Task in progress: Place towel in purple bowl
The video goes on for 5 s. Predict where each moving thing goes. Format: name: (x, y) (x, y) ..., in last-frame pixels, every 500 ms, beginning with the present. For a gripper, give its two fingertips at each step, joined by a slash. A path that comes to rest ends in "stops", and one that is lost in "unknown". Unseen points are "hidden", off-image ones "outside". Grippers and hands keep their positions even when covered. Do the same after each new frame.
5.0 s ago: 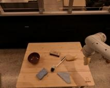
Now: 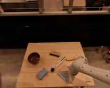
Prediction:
robot's right gripper: (70, 80)/(68, 67) (69, 80)/(67, 67) (67, 81)/(65, 68) (66, 82)/(64, 69) (65, 80)/(64, 70) (65, 76)/(65, 73) (66, 76)/(65, 72) (65, 81)/(64, 69) (65, 82)/(64, 69) (64, 83)/(63, 70) (64, 79)/(63, 73)

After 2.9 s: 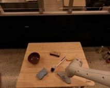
gray folded towel: (65, 77) (65, 77) (65, 77) (65, 78) (65, 78) (65, 76) (65, 74) (64, 72) (64, 70) (64, 68) (64, 66)
robot's right gripper: (66, 76)/(65, 73) (65, 80)/(64, 69) (65, 82)/(64, 68) (65, 83)/(63, 69) (64, 80)/(63, 72) (64, 76)/(64, 75) (65, 75)/(65, 74) (66, 74)/(66, 73) (67, 72)/(67, 71) (66, 69)/(66, 68) (65, 66)/(65, 65)

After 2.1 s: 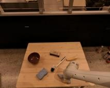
gray folded towel: (65, 78) (65, 76) (65, 74) (64, 72) (64, 69) (64, 67) (64, 65) (64, 63) (64, 61) (64, 59) (64, 56)
robot's right gripper: (64, 79)/(63, 73) (64, 76)/(64, 75) (65, 75)/(65, 74) (67, 74)/(67, 73) (67, 72)/(67, 71) (66, 68)/(66, 67) (65, 65)/(65, 64) (65, 63)/(64, 62) (64, 61)/(64, 61) (64, 59)/(64, 58) (64, 57)/(64, 56)

